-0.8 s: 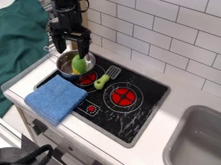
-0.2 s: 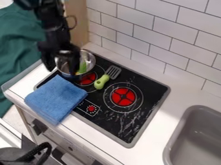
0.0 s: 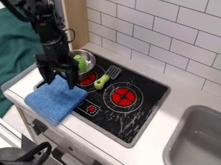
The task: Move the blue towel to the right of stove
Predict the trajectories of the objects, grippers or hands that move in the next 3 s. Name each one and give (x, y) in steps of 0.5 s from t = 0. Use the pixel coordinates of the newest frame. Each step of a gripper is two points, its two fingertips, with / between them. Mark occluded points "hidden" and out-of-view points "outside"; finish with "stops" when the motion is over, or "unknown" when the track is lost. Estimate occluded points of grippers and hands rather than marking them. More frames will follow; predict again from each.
blue towel: (56, 99) (57, 99) (61, 93) (79, 102) (90, 108) (101, 114) (113, 121)
steel pot: (75, 64) (75, 64) (78, 61) (82, 58) stops
green and yellow toy corn: (79, 65) (79, 64) (82, 62) hidden hidden hidden (87, 59)
black robot gripper: (49, 84)/(71, 89) (54, 94)/(74, 100) (58, 92)/(78, 98) (76, 98)/(96, 105) (84, 94)/(107, 103) (92, 91)/(117, 100) (100, 87)/(127, 97)

